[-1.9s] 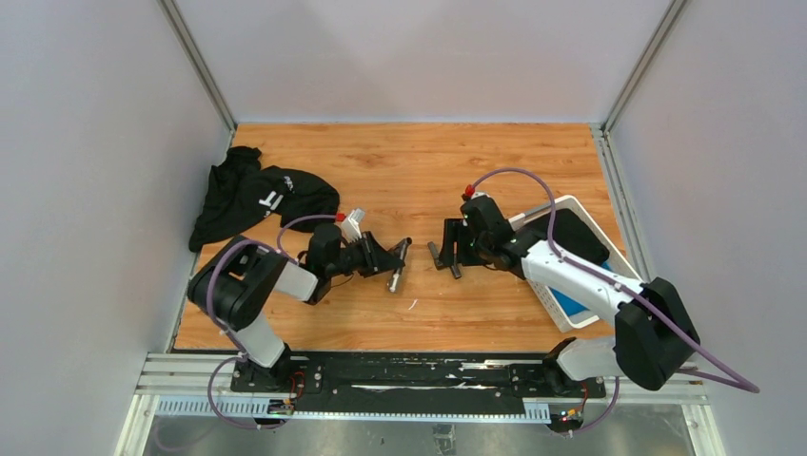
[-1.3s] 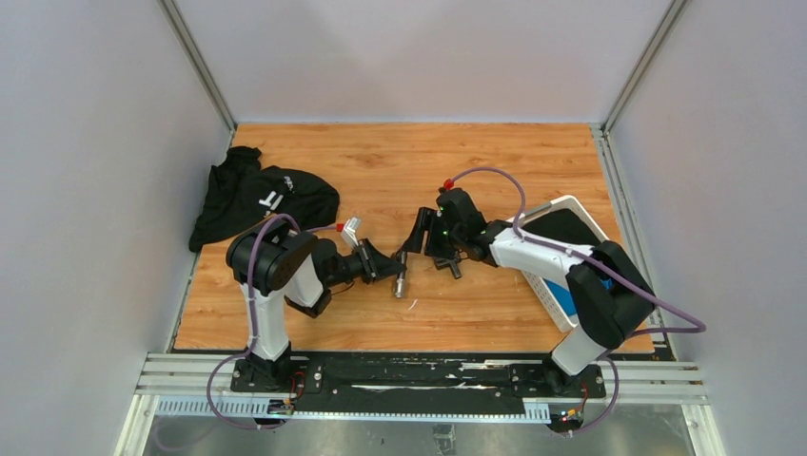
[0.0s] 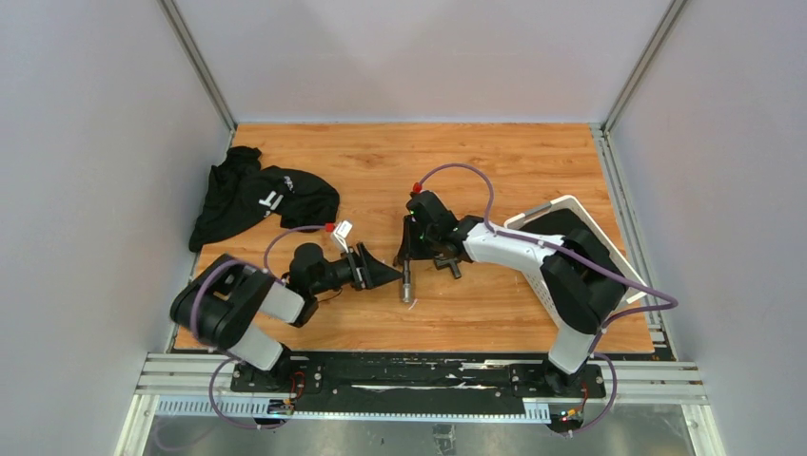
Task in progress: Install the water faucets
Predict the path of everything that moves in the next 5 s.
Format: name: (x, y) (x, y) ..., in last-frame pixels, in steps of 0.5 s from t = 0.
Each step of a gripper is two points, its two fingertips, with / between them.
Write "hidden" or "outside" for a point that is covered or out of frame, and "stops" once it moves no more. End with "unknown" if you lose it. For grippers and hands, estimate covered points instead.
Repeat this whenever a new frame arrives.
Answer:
metal faucet with lever handle: (405, 272) (387, 261) (373, 256) stops
robot's left gripper: (391, 274)/(401, 273) (348, 256)/(372, 257) (334, 265)/(361, 262) (334, 267)/(361, 264) (334, 265)/(362, 263) (306, 248)/(340, 243) (306, 243)/(345, 238) (303, 239)/(342, 230) (381, 258)/(408, 255) (412, 254)/(435, 254) (424, 256)/(439, 256)
robot's right gripper: (401, 255)/(407, 255) (381, 243)/(386, 243) (367, 238)/(379, 237) (363, 238)/(383, 237) (362, 239)/(385, 237) (422, 219)/(451, 215) (446, 264)/(465, 257) (454, 270)/(456, 269) (453, 258)/(457, 257) (445, 261)/(449, 260) (443, 264)/(447, 263)

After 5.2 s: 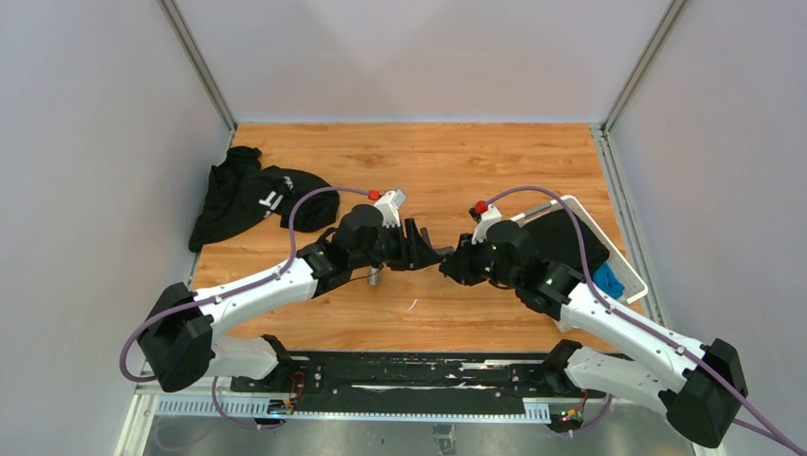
dark metal tee pipe fitting: (435, 251) (432, 256) (421, 296) (423, 299) (425, 301) (434, 287) (447, 264) (446, 262) (441, 263) (442, 263) (435, 269)
robot's left gripper: (429, 257)/(440, 257) (430, 262)/(438, 264) (415, 295)/(417, 304) (418, 297)/(418, 306) (419, 301)/(419, 309) (414, 278)/(418, 305) (388, 260)/(405, 297) (409, 251)/(424, 293) (420, 260)/(427, 282) (426, 272)/(427, 275) (421, 273)/(422, 279)
robot's right gripper: (443, 266)/(447, 265) (434, 273)/(455, 262) (442, 303)/(447, 278) (429, 326)/(428, 306) (417, 322)/(417, 317) (418, 308)/(420, 301) (431, 275)/(435, 272) (430, 269)/(433, 268) (424, 272)/(428, 271) stops

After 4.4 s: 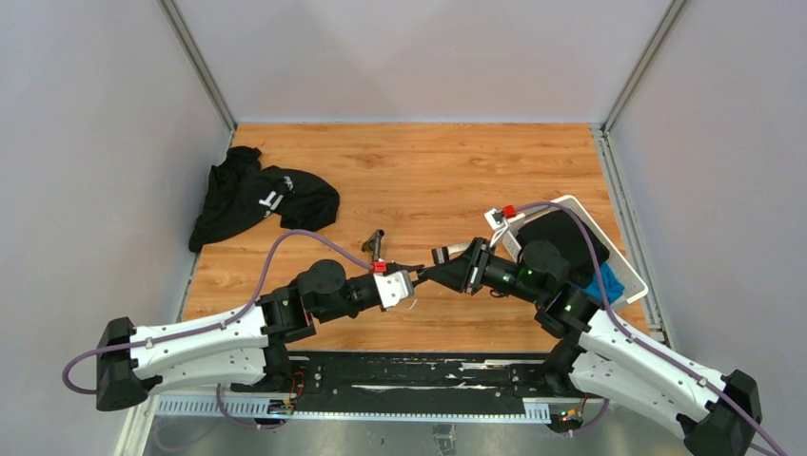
dark metal tee pipe fitting: (443, 262) (436, 268) (429, 275) (425, 279) (421, 284) (417, 286) (413, 283) (413, 281) (413, 279) (416, 278) (441, 267)
robot's left gripper: (425, 270)/(427, 276) (423, 273)/(425, 278) (412, 282)/(413, 288) (410, 285)/(410, 292) (404, 291)/(404, 297) (399, 291)/(400, 298) (397, 290)/(398, 297) (396, 289)/(397, 295) (397, 289)/(397, 295) (397, 286)/(398, 293) (378, 249)/(401, 289)
robot's right gripper: (426, 271)/(429, 270) (425, 273)/(430, 271) (413, 290)/(421, 284) (410, 297)/(416, 292) (409, 297)/(416, 292) (404, 298)/(412, 294) (403, 299)/(406, 296) (403, 296)/(404, 295) (403, 296)/(404, 294) (403, 294)/(404, 292) (425, 275)/(429, 273)

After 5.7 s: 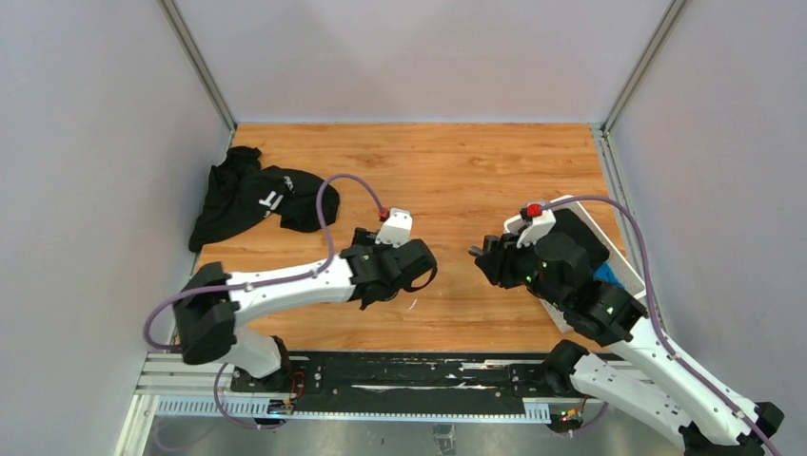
dark metal tee pipe fitting: (490, 253) (490, 254) (489, 254) (488, 254) (486, 254) (460, 256) (409, 264) (380, 273) (365, 274) (356, 267) (355, 260)
robot's left gripper: (360, 256)/(398, 263) (355, 270)/(389, 273) (368, 272)/(390, 272) (366, 274)/(381, 274) (364, 274)/(372, 275) (367, 207)/(373, 204) (369, 214)/(372, 210) (361, 214)/(364, 209) (358, 212)/(360, 206) stops
robot's right gripper: (480, 257)/(489, 255) (480, 258)/(489, 256) (478, 259)/(487, 256) (477, 259)/(486, 257) (477, 258)/(486, 256) (449, 257)/(457, 250) (400, 265)/(408, 255) (387, 256)/(393, 250) (372, 267)/(373, 264) (357, 255)/(358, 252) (362, 249)/(363, 246)

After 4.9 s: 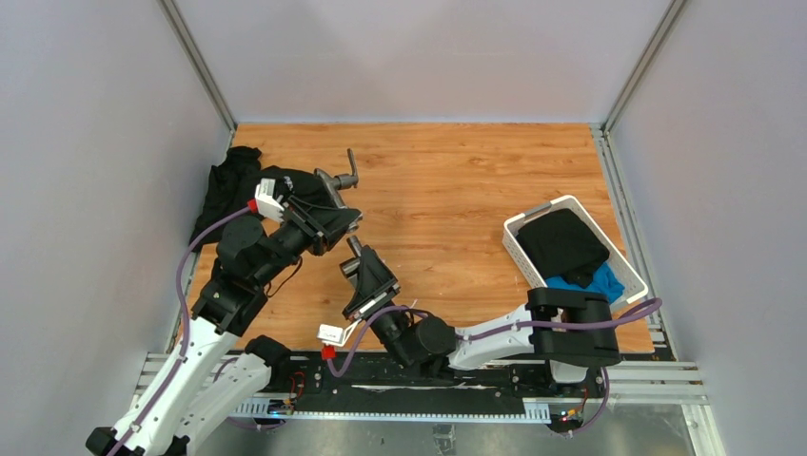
metal faucet with lever handle: (338, 189) (337, 188) (335, 186) (335, 186) (335, 186) (330, 183) (328, 184) (324, 186) (317, 192) (306, 199) (308, 198)
dark metal tee pipe fitting: (356, 261) (355, 256) (353, 252) (353, 252) (353, 252) (351, 249) (351, 248) (351, 246) (352, 247) (352, 245) (368, 251)
robot's left gripper: (356, 215)/(357, 210) (355, 215)/(356, 210) (354, 214)/(355, 209) (354, 214)/(355, 209) (354, 215)/(355, 210) (351, 211)/(352, 207) (352, 212)/(352, 208) (346, 212)/(346, 209) (341, 216)/(340, 213) (335, 220)/(333, 218) (328, 218)/(326, 215)
robot's right gripper: (360, 250)/(362, 247) (362, 244)/(364, 241) (360, 240)/(362, 237) (360, 240)/(363, 236) (359, 241)/(362, 238) (356, 238)/(360, 234) (356, 239)/(363, 234) (350, 240)/(360, 234) (346, 245)/(357, 238) (344, 245)/(354, 239) (360, 245)/(370, 237)

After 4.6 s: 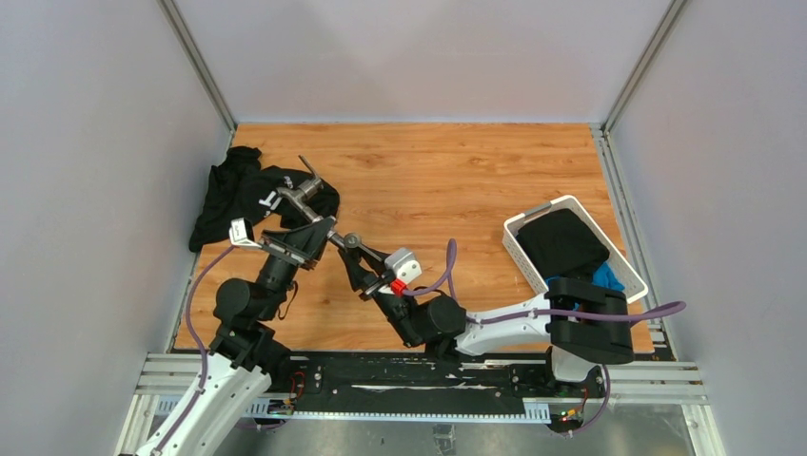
metal faucet with lever handle: (304, 200) (309, 198) (312, 198) (314, 202) (316, 206) (319, 210) stops
dark metal tee pipe fitting: (352, 244) (372, 253) (379, 259) (371, 263) (362, 267) (353, 271) (345, 275) (340, 277) (339, 275) (337, 274) (333, 271)
robot's left gripper: (333, 220)/(331, 218) (327, 218)/(325, 214) (340, 233)/(344, 228) (338, 236)/(343, 231) (339, 244)/(344, 239) stops
robot's right gripper: (342, 245)/(353, 239) (370, 249)/(378, 242) (374, 267)/(376, 263) (352, 281)/(351, 279) (343, 275)/(342, 273) (343, 267)/(342, 265) (343, 266)/(343, 264) (342, 264)/(342, 261) (341, 262)/(340, 260) stops

